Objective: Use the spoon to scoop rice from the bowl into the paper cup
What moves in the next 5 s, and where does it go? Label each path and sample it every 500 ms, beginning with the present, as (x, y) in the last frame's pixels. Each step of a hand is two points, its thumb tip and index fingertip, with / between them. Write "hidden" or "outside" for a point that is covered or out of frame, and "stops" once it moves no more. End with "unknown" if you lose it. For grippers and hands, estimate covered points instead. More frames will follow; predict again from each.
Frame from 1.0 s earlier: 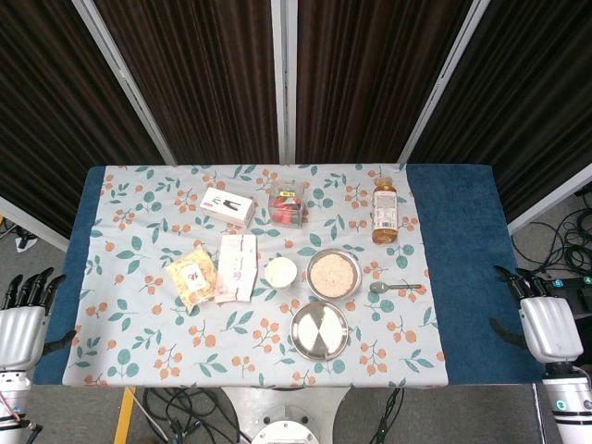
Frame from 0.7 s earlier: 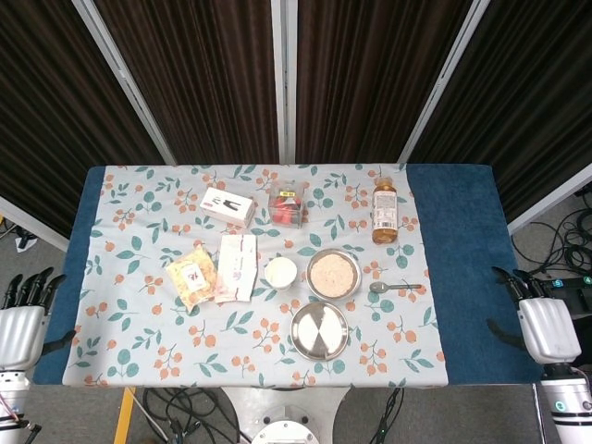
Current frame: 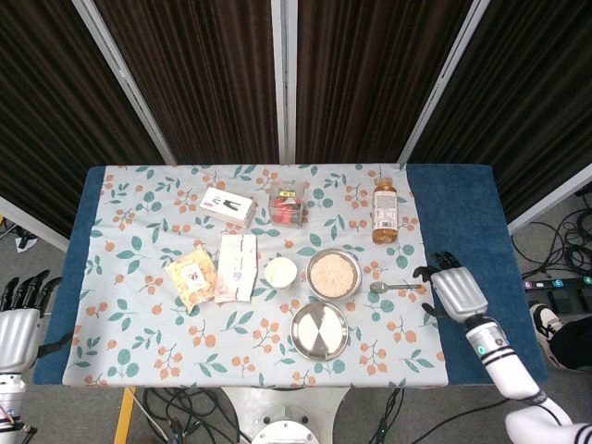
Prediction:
metal spoon: (392, 287) (392, 287) (392, 287) (392, 287) (392, 288) (391, 287) (391, 285) (392, 285) (386, 270) (352, 265) (341, 267)
right robot hand: (423, 304)/(414, 276) (401, 293)/(397, 277) (398, 291)/(395, 280) (402, 289)/(397, 280) (402, 290)/(397, 281) (401, 290)/(397, 282) (400, 290)/(395, 282) (401, 289)/(397, 282) (394, 271)/(387, 259) (355, 264)/(347, 251) (345, 265)/(338, 253)

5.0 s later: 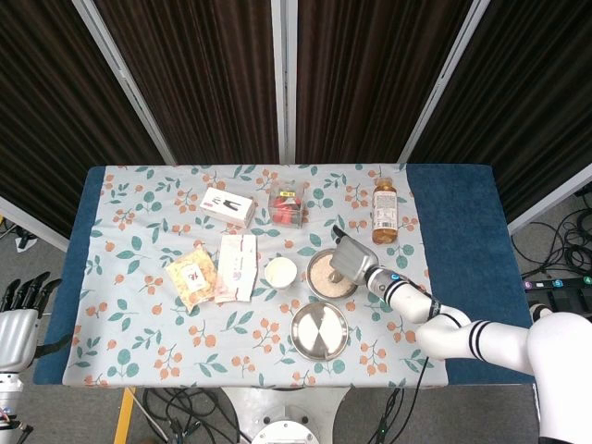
metal spoon: (341, 267) (339, 265) (345, 262) (327, 258) (300, 259) (293, 253) (290, 254) (291, 251) (295, 256) (306, 274) (316, 317)
right robot hand: (345, 265)/(338, 253) (346, 264)/(338, 250) (353, 261)/(345, 248) (336, 256)/(327, 244) (304, 258)/(294, 247) (299, 251)/(294, 242) (296, 251)/(292, 243) (297, 247)/(294, 238) (301, 254)/(299, 244) (310, 274)/(301, 265) (319, 317)/(308, 306)

